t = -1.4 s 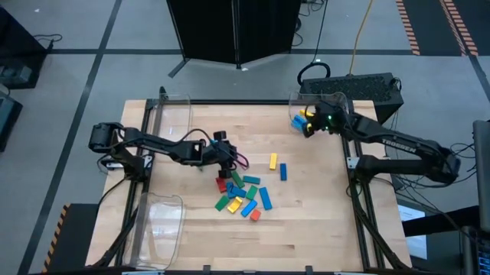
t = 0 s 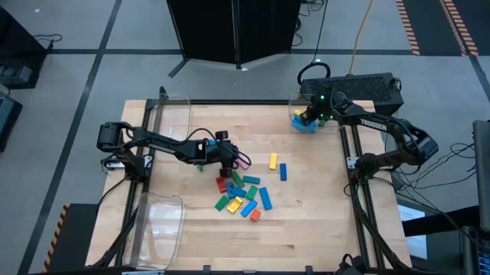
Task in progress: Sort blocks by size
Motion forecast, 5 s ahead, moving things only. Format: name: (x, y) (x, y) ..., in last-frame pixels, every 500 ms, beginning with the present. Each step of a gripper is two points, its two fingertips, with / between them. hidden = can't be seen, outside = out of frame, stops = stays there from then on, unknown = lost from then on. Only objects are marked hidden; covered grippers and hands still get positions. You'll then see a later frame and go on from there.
pink rectangular block: (242, 162) (242, 162) (242, 162) (242, 162) (242, 162) (243, 162) (246, 161) (251, 160) (258, 161) (261, 163) (264, 166)
robot's left gripper: (237, 148)/(238, 156) (239, 154)/(238, 163) (239, 151)/(237, 160) (240, 151)/(238, 160) (242, 152)/(239, 161) (242, 157)/(239, 165) (242, 158)/(240, 164) (246, 156)/(246, 161) (254, 161)/(254, 165) (257, 164)/(256, 168) (260, 167)/(258, 170)
robot's right gripper: (305, 112)/(310, 110) (300, 109)/(305, 106) (293, 123)/(296, 118) (288, 128)/(291, 123) (285, 133)/(287, 127) (283, 136)/(285, 130) (283, 137)/(285, 131) (286, 136)/(290, 130) (288, 152)/(289, 143) (272, 173)/(270, 164) (269, 170)/(267, 162)

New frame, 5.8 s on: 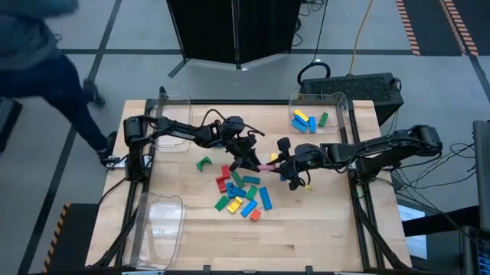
pink rectangular block: (266, 167) (266, 170) (266, 170) (278, 152) (289, 135) (305, 116) (312, 113) stops
robot's left gripper: (261, 168)/(259, 171) (261, 171)/(258, 175) (264, 170)/(261, 175) (260, 159)/(257, 166) (255, 148)/(254, 158) (253, 151)/(253, 161) (253, 151)/(253, 161) (253, 151)/(253, 161) (253, 151)/(253, 161) (249, 146)/(250, 156) (248, 146)/(249, 156)
robot's right gripper: (268, 169)/(267, 164) (268, 169)/(267, 166) (268, 170)/(267, 167) (273, 161)/(272, 158) (289, 137)/(290, 134) (308, 116)/(310, 114) (314, 113)/(316, 112) (311, 111)/(314, 110) (310, 110)/(313, 108) stops

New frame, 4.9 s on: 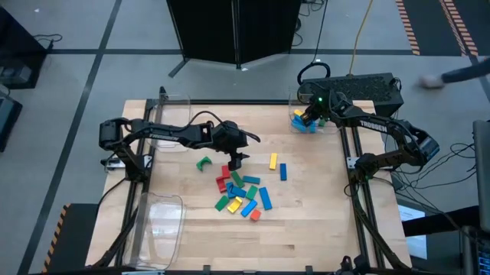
robot's left gripper: (248, 146)/(249, 156) (248, 146)/(249, 156) (248, 144)/(249, 154) (247, 144)/(249, 154) (248, 146)/(249, 157) (251, 164)/(250, 174) (253, 171)/(251, 182) (250, 171)/(250, 181) (250, 175)/(249, 179) (250, 175)/(249, 179) (256, 174)/(255, 179)
robot's right gripper: (309, 109)/(314, 106) (312, 110)/(313, 109) (307, 107)/(308, 107) (319, 108)/(319, 108) (313, 108)/(313, 108) (296, 116)/(296, 116) (285, 122)/(285, 122) (283, 127)/(284, 126) (285, 129)/(285, 128) (284, 138)/(285, 137) (281, 162)/(281, 161)

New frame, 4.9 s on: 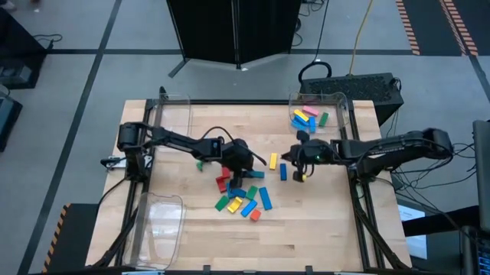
teal rectangular block: (255, 174) (260, 174) (262, 171) (264, 171) (265, 171) (265, 171) (267, 169) (275, 156) (285, 141) (300, 124) (312, 111)
robot's left gripper: (253, 173)/(253, 177) (258, 173)/(257, 177) (260, 171)/(259, 174) (261, 171)/(261, 174) (261, 171)/(260, 174) (261, 172)/(260, 175) (265, 170)/(262, 176) (265, 166)/(262, 173) (255, 156)/(254, 165) (244, 147)/(246, 157) (245, 148)/(247, 158)
robot's right gripper: (281, 158)/(281, 157) (279, 175)/(279, 173) (276, 179)/(274, 165) (268, 178)/(267, 167) (265, 176)/(265, 170) (265, 174)/(265, 171) (268, 171)/(268, 168) (275, 164)/(275, 161) (287, 143)/(288, 140) (303, 124)/(305, 122) (314, 115)/(316, 113)

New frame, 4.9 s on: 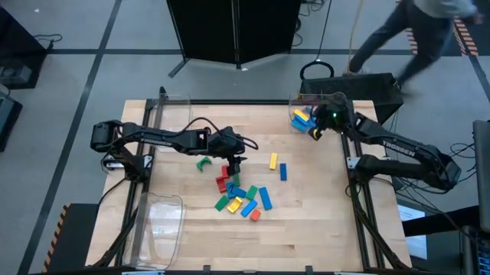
robot's left gripper: (245, 148)/(247, 158) (245, 148)/(247, 158) (245, 149)/(247, 159) (245, 149)/(246, 159) (245, 150)/(246, 160) (252, 154)/(252, 164) (261, 157)/(262, 167) (267, 152)/(271, 160) (268, 151)/(275, 162) (265, 150)/(275, 162) (268, 154)/(278, 166)
robot's right gripper: (313, 115)/(315, 113) (311, 112)/(313, 110) (309, 113)/(311, 111) (309, 111)/(313, 108) (314, 106)/(318, 103) (306, 119)/(310, 115) (296, 140)/(299, 136) stops

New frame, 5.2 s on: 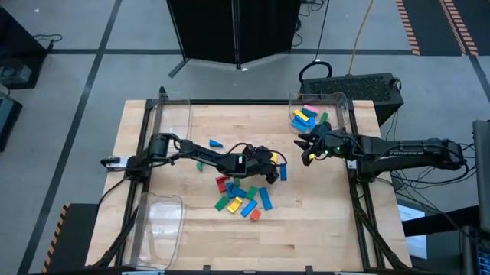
yellow rectangular block: (273, 160) (273, 159) (272, 158) (271, 156) (269, 156) (267, 156) (261, 164) (258, 171) stops
robot's left gripper: (267, 154)/(277, 165) (264, 157)/(273, 168) (264, 155)/(271, 163) (264, 155)/(270, 161) (266, 157)/(268, 160) (260, 158)/(262, 162) (252, 164)/(253, 168) (253, 173)/(254, 177) stops
robot's right gripper: (295, 141)/(298, 137) (295, 141)/(298, 137) (295, 141)/(298, 137) (295, 141)/(298, 137) (295, 141)/(298, 137) (295, 143)/(298, 138) (285, 163)/(285, 156) (270, 173)/(270, 167) (264, 175)/(264, 169) stops

